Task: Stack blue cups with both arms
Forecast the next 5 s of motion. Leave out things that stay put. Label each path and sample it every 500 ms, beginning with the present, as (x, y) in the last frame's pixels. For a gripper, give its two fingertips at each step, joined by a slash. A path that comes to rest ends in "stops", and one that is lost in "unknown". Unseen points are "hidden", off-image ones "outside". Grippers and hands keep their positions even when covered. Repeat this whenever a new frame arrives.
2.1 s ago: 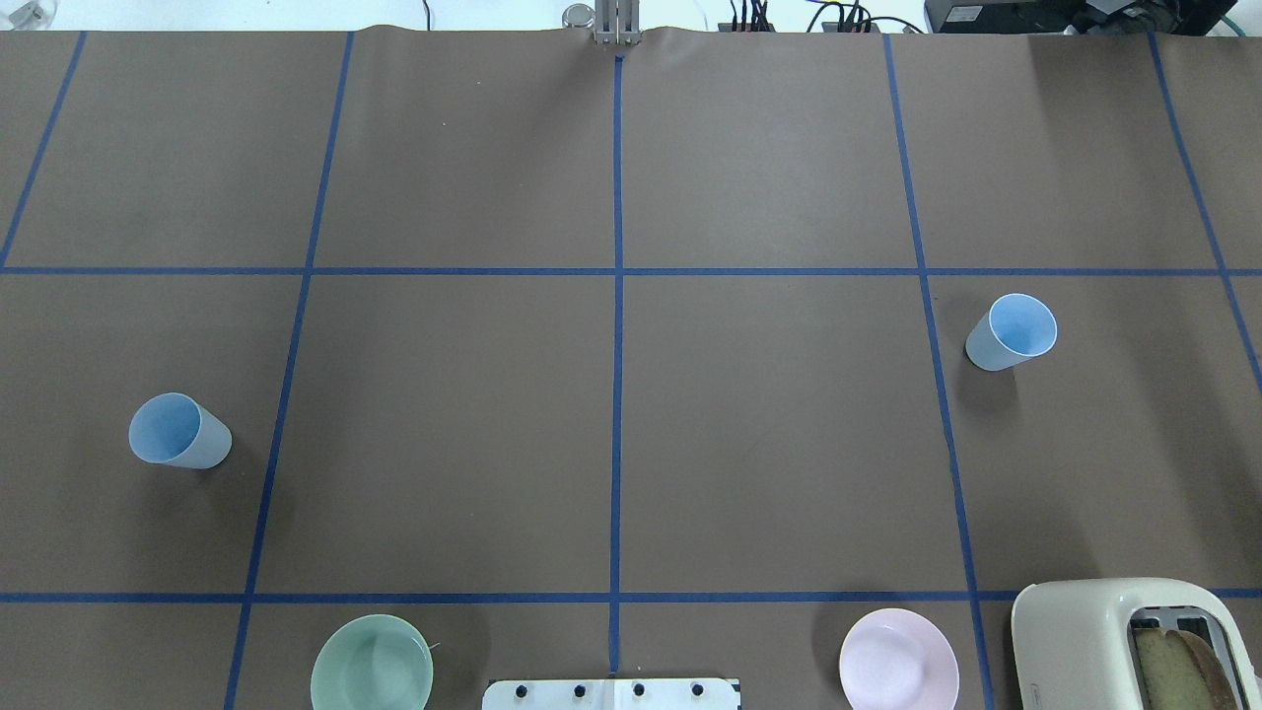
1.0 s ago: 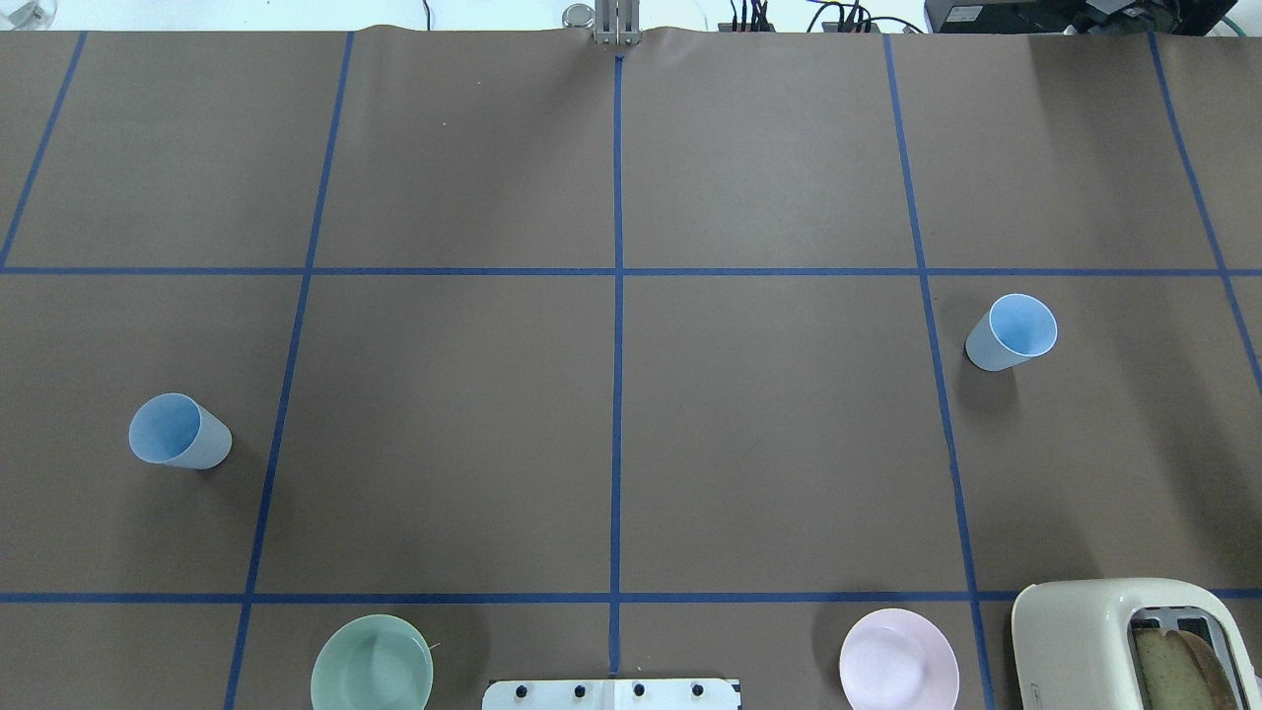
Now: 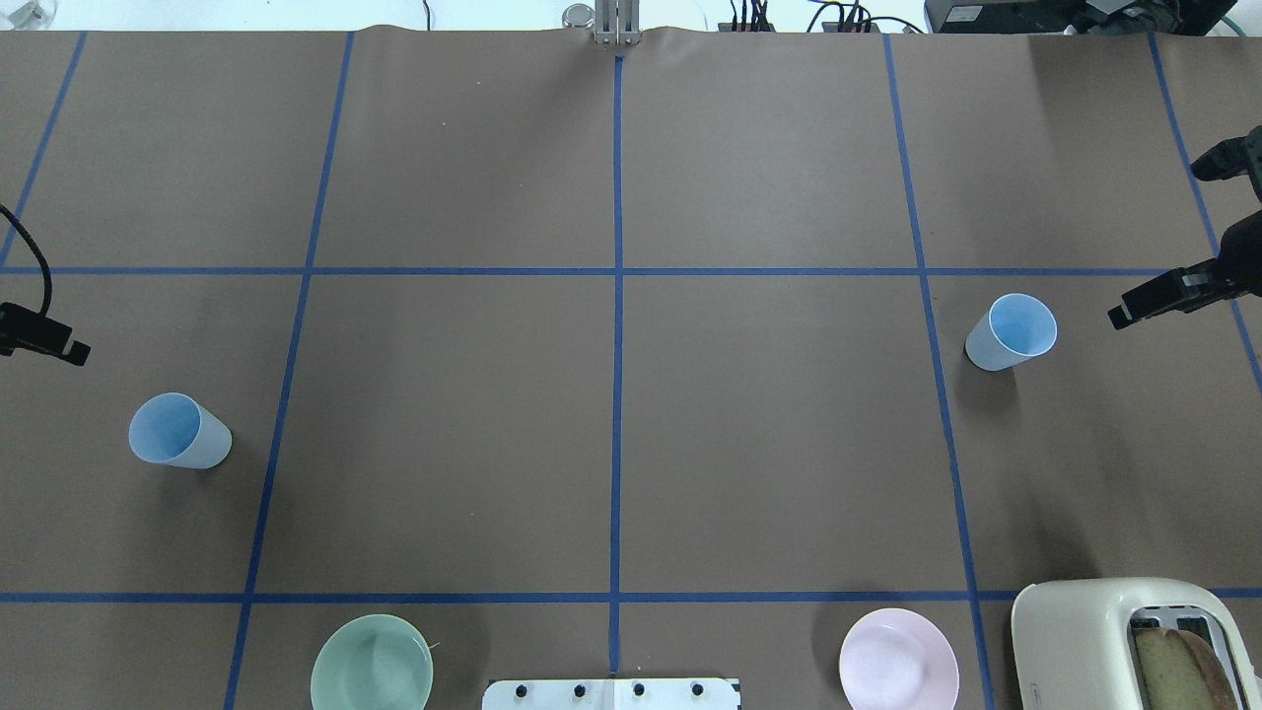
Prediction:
light blue cup: (179, 432) (179, 432) (179, 432) (179, 432) (181, 431) (208, 412) (306, 348) (428, 323) (519, 301) (561, 299) (597, 300)
robot's left gripper: (16, 345)/(83, 355) (52, 375)/(117, 385) (87, 393)/(151, 403) (109, 411)/(166, 422) (143, 424)/(154, 426) (161, 416)/(162, 416) (266, 346)/(268, 346) (396, 325)/(399, 325) (489, 294)/(492, 294) (547, 287)/(549, 287) (565, 295)/(567, 295)
robot's right gripper: (1116, 319)/(1181, 303) (1094, 316)/(1155, 301) (1081, 309)/(1142, 295) (1080, 308)/(1141, 294) (1078, 307)/(1138, 292) (1073, 303)/(1132, 289) (1063, 294)/(1114, 283) (1054, 304)/(1105, 292) (1036, 312)/(1085, 300) (1025, 318)/(1069, 306) (1023, 325)/(1057, 315)

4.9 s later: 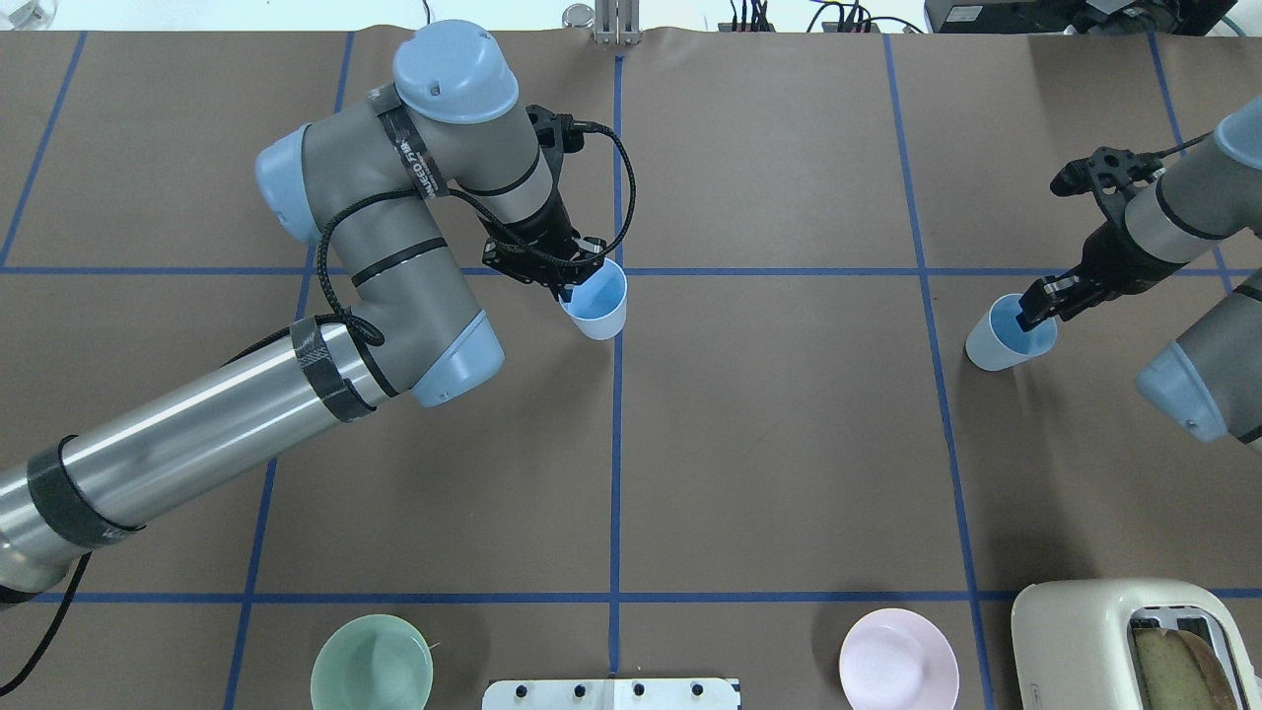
light blue cup: (1012, 331) (1011, 332) (1004, 334) (968, 291) (932, 248) (864, 231) (766, 239) (667, 246) (641, 270) (615, 294) (607, 300)
robot's left gripper: (563, 293)/(565, 293) (570, 304)/(572, 305) (577, 308)/(580, 308) (568, 307)/(599, 310) (538, 287)/(583, 291) (391, 262)/(441, 271) (228, 241)/(283, 263) (104, 221)/(170, 246) outside/(27, 215) outside outside
robot's right gripper: (1024, 323)/(1060, 313) (1018, 335)/(1047, 326) (1028, 330)/(1030, 330) (1010, 313)/(1013, 312) (970, 251)/(972, 250) (902, 206)/(905, 206) (786, 209)/(790, 209) (703, 249)/(706, 249) (662, 277)/(666, 277) (651, 293)/(654, 293) (642, 294)/(645, 294)

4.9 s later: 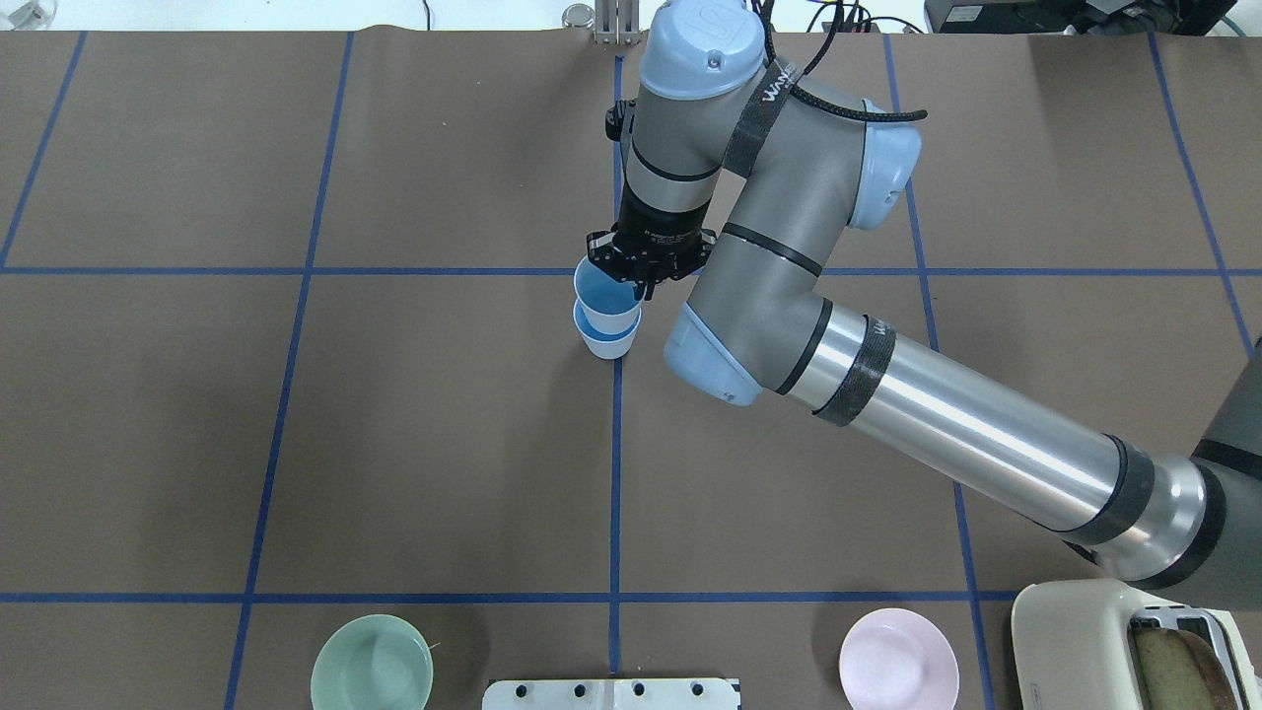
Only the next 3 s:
robot's right gripper: (643, 294)/(647, 294) (638, 296)/(644, 296) (638, 263)/(706, 261) (842, 173)/(917, 176) (1157, 193)/(1241, 196) outside outside

